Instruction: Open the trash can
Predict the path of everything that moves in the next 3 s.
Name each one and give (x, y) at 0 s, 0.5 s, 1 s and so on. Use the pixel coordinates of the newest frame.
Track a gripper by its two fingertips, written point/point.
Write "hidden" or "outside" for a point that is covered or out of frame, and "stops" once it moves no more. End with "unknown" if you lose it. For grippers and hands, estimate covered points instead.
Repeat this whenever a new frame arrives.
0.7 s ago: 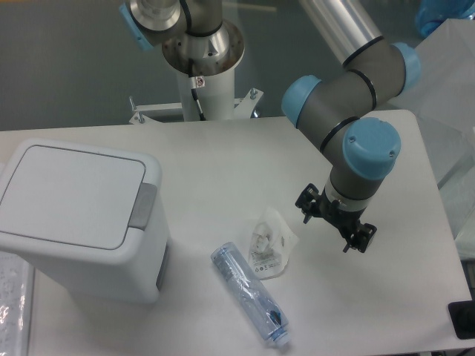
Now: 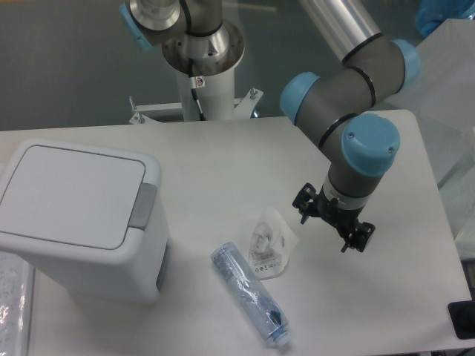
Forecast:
white trash can lid: (72, 197) (72, 197) (72, 197) (72, 197) (60, 190) (38, 178) (15, 166)
gripper: (345, 247)/(308, 221) (319, 257)/(275, 237) (264, 266)/(211, 250) (214, 249)/(158, 230) (195, 225)/(141, 206) (196, 231)/(143, 212) (199, 230)/(146, 212)

